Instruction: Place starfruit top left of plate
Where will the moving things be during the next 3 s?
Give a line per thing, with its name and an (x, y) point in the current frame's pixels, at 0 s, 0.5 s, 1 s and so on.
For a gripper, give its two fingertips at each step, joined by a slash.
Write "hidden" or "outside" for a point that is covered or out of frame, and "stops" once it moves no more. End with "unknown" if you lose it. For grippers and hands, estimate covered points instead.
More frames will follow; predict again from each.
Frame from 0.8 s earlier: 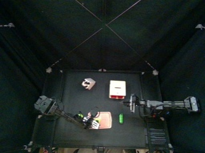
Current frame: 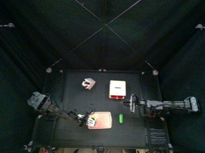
yellow-green starfruit: (93, 119) (87, 121) (82, 122) (77, 123) stops
robot's left gripper: (91, 119)/(95, 122) (81, 123)/(86, 126) (74, 123)/(79, 126) (74, 123)/(79, 125) (75, 121)/(80, 123) (75, 119)/(80, 123) (75, 119)/(80, 122)

